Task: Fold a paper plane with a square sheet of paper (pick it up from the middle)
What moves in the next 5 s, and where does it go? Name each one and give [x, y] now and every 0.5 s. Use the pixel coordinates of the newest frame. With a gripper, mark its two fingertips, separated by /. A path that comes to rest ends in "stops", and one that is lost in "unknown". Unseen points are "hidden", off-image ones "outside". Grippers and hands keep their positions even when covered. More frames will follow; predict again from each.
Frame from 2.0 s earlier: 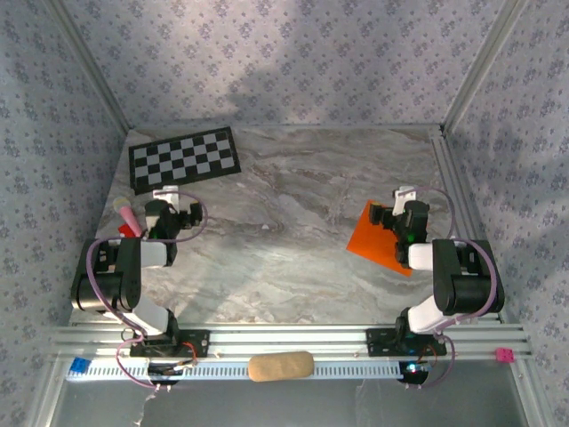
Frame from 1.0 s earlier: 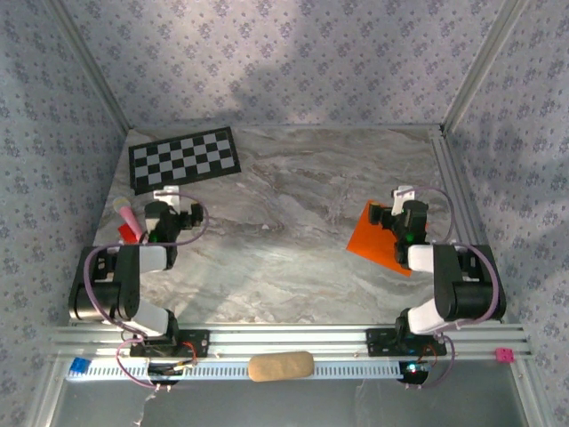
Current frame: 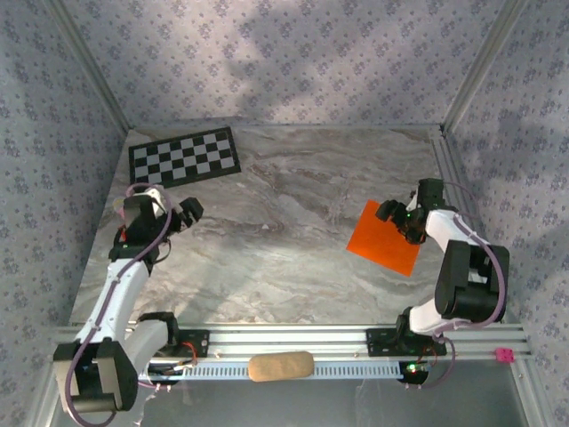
orange square paper sheet: [388, 238] [372, 233] [345, 232] [315, 235] [303, 236] [288, 239] [280, 242] [279, 242] [278, 243] [274, 244] [270, 246]
robot's left gripper: [173, 219]/[197, 205] [192, 230]/[216, 218] [192, 231]/[215, 219] [204, 238]/[226, 227] [217, 240]/[242, 233] [212, 234]/[238, 226] [216, 233]/[243, 225] [252, 233]/[279, 230] [265, 240]/[292, 242] [255, 246]/[282, 248] [250, 236]/[278, 236]
robot's right gripper: [380, 216]/[400, 232] [364, 220]/[385, 232] [329, 222]/[351, 231] [314, 221]/[336, 229] [308, 226]/[330, 232] [284, 228]/[306, 236] [285, 224]/[306, 233] [325, 223]/[347, 236] [329, 221]/[352, 235] [328, 222]/[352, 235] [321, 223]/[347, 234]

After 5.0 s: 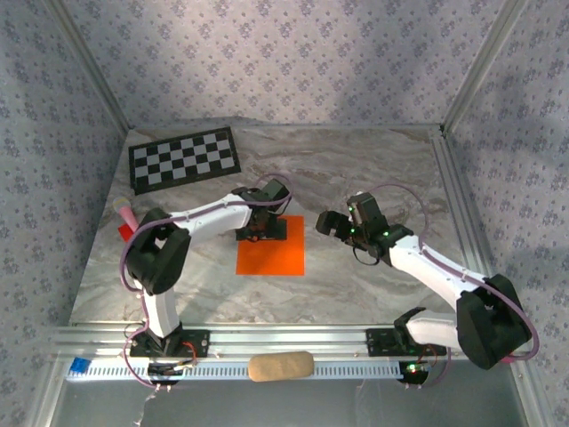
robot's left gripper: [250, 236]/[278, 236] [253, 237]/[281, 237] [257, 241]/[285, 242] [256, 242]/[284, 243] [258, 243]/[285, 244] [258, 243]/[285, 243] [258, 243]/[285, 243] [260, 243]/[284, 243] [262, 242]/[283, 243] [266, 242]/[279, 242] [269, 238]/[278, 238]
robot's right gripper: [321, 223]/[347, 234] [324, 224]/[350, 235] [328, 226]/[354, 238] [326, 227]/[352, 238] [326, 227]/[352, 239] [326, 227]/[352, 239] [325, 228]/[351, 240] [325, 228]/[351, 240] [325, 228]/[351, 239] [332, 218]/[358, 230] [340, 219]/[363, 235]

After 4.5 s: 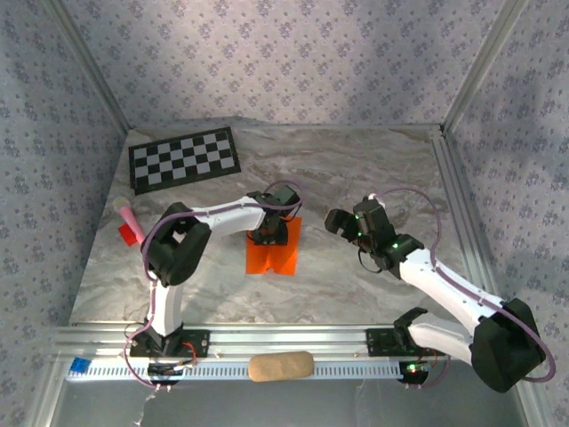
orange square paper sheet: [273, 246] [276, 243] [295, 227] [302, 233] [297, 239] [293, 242] [289, 243] [285, 244] stops
robot's left gripper: [266, 242]/[279, 242] [269, 239]/[278, 238] [288, 221]/[297, 218] [293, 234]/[301, 230] [289, 237]/[297, 232] [280, 243]/[291, 238] [269, 244]/[285, 239] [262, 243]/[276, 239] stops
robot's right gripper: [332, 218]/[358, 230] [340, 219]/[364, 235] [339, 215]/[361, 231] [333, 214]/[352, 229] [325, 219]/[343, 232] [316, 222]/[335, 234] [313, 224]/[332, 235] [308, 226]/[328, 236] stops

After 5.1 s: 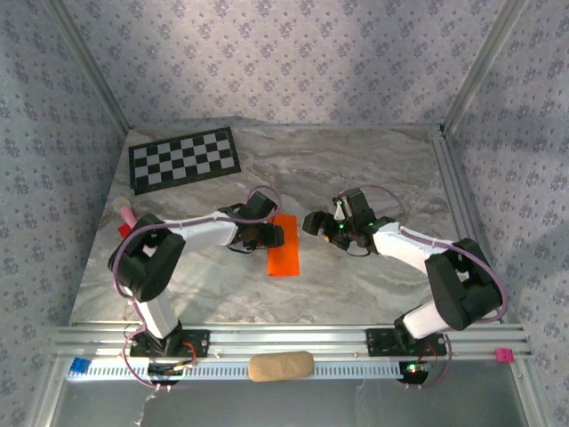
robot's left gripper: [263, 243]/[279, 241] [263, 243]/[278, 242] [263, 243]/[278, 242] [263, 243]/[279, 242] [262, 243]/[279, 242] [262, 243]/[279, 242] [263, 243]/[279, 243] [263, 243]/[279, 243] [263, 243]/[280, 241] [267, 224]/[272, 222] [286, 230]/[287, 230]
robot's right gripper: [304, 227]/[324, 237] [304, 227]/[324, 237] [305, 227]/[325, 238] [304, 227]/[324, 237] [306, 230]/[321, 237] [298, 238]/[298, 238] [290, 240]/[290, 240] [288, 243]/[288, 243] [290, 243]/[290, 243] [297, 240]/[297, 240] [297, 240]/[297, 240]

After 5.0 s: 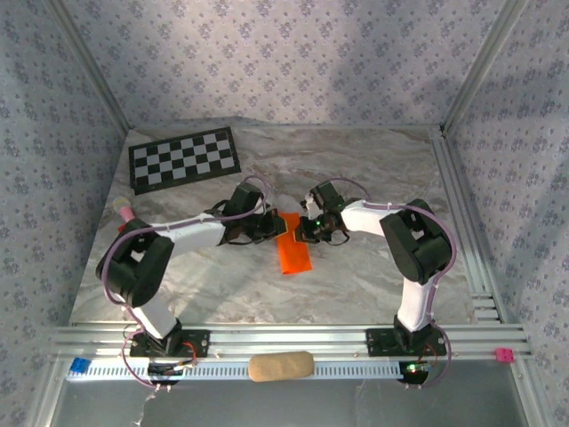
robot's left gripper: [286, 230]/[287, 230] [282, 242]/[282, 242] [277, 246]/[277, 245] [283, 242]/[284, 242] [279, 253]/[279, 253] [286, 249]/[286, 249] [279, 256]/[280, 256] [284, 254]/[285, 254] [281, 260]/[282, 260] [286, 257]/[286, 256] [279, 268]/[279, 268]

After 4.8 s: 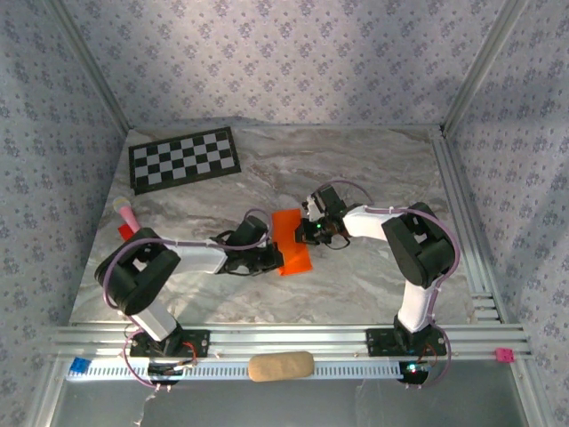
robot's left gripper: [283, 265]/[283, 264] [276, 271]/[277, 270] [283, 261]/[284, 261] [279, 272]/[280, 272] [277, 274]/[278, 274] [285, 260]/[286, 260] [283, 274]/[284, 274] [280, 276]/[281, 276] [280, 230]/[281, 230] [275, 240]/[276, 239] [276, 235]/[277, 235]

